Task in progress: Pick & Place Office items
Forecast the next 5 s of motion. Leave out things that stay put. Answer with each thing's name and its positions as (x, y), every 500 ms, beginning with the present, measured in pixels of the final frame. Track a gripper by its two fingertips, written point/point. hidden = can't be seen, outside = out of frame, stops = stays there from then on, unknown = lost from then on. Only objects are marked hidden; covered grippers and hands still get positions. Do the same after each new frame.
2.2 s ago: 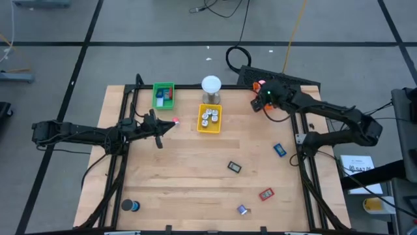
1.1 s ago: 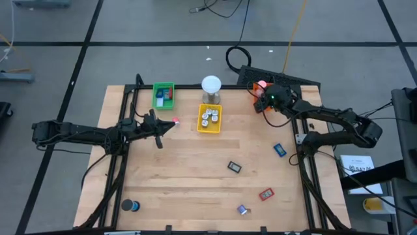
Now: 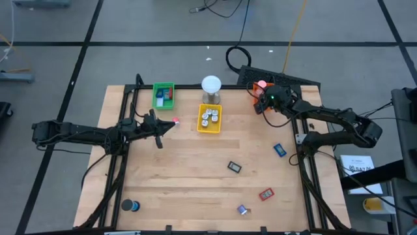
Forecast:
robot's left gripper: (175, 123)/(175, 124) (175, 123)/(175, 124) (175, 123)/(175, 124) (175, 123)/(175, 124) (175, 123)/(175, 124) (175, 123)/(175, 124) (175, 123)/(175, 124) (175, 123)/(175, 124) (175, 121)/(175, 122) (176, 128)/(176, 128) (176, 134)/(176, 135)
robot's right gripper: (258, 98)/(266, 94) (262, 97)/(270, 93) (265, 107)/(265, 107) (262, 103)/(263, 102) (261, 102)/(262, 101) (261, 98)/(262, 98) (263, 101)/(264, 101) (257, 131)/(258, 131) (246, 159)/(247, 155) (238, 171)/(241, 159) (235, 175)/(238, 164)

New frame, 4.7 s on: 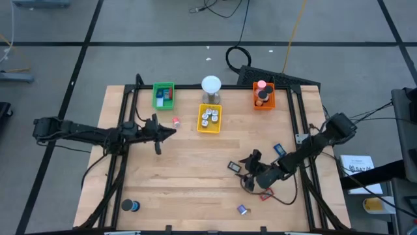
black eraser with grey label: (235, 167) (235, 167) (213, 161) (193, 157) (190, 156) (191, 156) (191, 156) (191, 156) hidden hidden hidden
robot's left gripper: (176, 130)/(177, 131) (176, 136)/(176, 136) (176, 134)/(176, 135) (176, 134)/(176, 135) (176, 136)/(176, 137) (182, 144)/(182, 145) (193, 159)/(193, 163) (193, 153)/(193, 165) (192, 154)/(193, 162) (188, 145)/(188, 147) (165, 109)/(167, 110)
robot's right gripper: (235, 174)/(239, 162) (235, 174)/(238, 165) (220, 167)/(221, 161) (193, 161)/(193, 155) (194, 161)/(194, 151) (217, 145)/(217, 143) (236, 136)/(236, 136) stops

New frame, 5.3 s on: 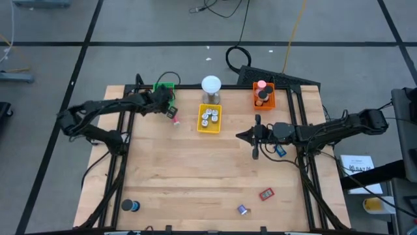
robot's left gripper: (165, 104)/(167, 105) (165, 100)/(166, 101) (167, 101)/(169, 102) (163, 103)/(167, 104) (166, 102)/(168, 103) (165, 102)/(169, 104) (174, 97)/(179, 101) (176, 96)/(177, 97) (175, 90)/(176, 90) (185, 109)/(186, 110) (183, 132)/(183, 134)

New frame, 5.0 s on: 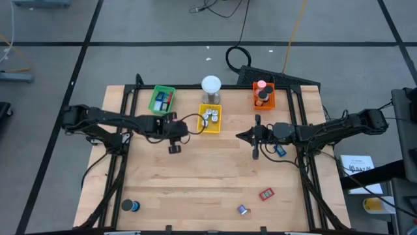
robot's left gripper: (183, 132)/(183, 134) (179, 125)/(179, 134) (176, 118)/(173, 128) (176, 123)/(173, 128) (179, 135)/(178, 141) (198, 157)/(197, 163) (196, 156)/(196, 165) (201, 164)/(200, 169) (209, 166)/(208, 171) (208, 170)/(206, 174) (209, 172)/(207, 177)
robot's right gripper: (236, 135)/(236, 135) (236, 135)/(236, 135) (236, 135)/(236, 135) (236, 135)/(236, 135) (236, 135)/(236, 135) (236, 135)/(236, 135) (236, 135)/(236, 135) (236, 136)/(236, 136) (235, 148)/(236, 145) (221, 172)/(220, 161) (211, 176)/(208, 166)

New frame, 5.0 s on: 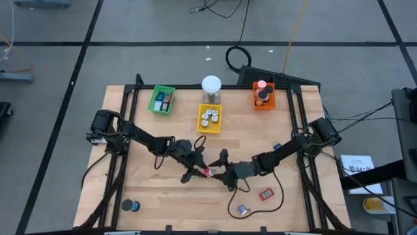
robot's left gripper: (209, 172)/(207, 177) (210, 171)/(207, 176) (202, 152)/(200, 161) (190, 143)/(191, 146) stops
robot's right gripper: (211, 175)/(209, 166) (210, 177)/(208, 171) (214, 166)/(213, 160) (224, 150)/(225, 145) (226, 147)/(229, 140) (226, 148)/(230, 138) (225, 145)/(227, 140) (211, 123)/(213, 118) stops

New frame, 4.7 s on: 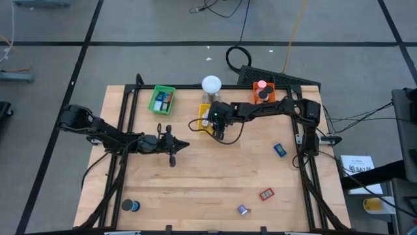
red eraser: (267, 194) (267, 194) (267, 194) (267, 194) (267, 194) (267, 194) (267, 194) (260, 190) (243, 181) (226, 172) (205, 158)
robot's left gripper: (190, 144)/(190, 144) (190, 144)/(190, 145) (190, 143)/(190, 144) (195, 148)/(195, 149) (204, 159)/(204, 160) (203, 157)/(204, 158) (203, 158)/(203, 159) (203, 158)/(203, 159) (202, 157)/(202, 158) (187, 143)/(188, 144) (188, 142)/(188, 143)
robot's right gripper: (212, 127)/(214, 121) (212, 126)/(214, 119) (213, 122)/(215, 114) (229, 134)/(230, 131) (250, 159)/(250, 158) (268, 177)/(268, 175) (275, 195)/(276, 184) (271, 197)/(270, 185) (270, 198)/(269, 191) (230, 184)/(231, 177) (209, 157)/(211, 151)

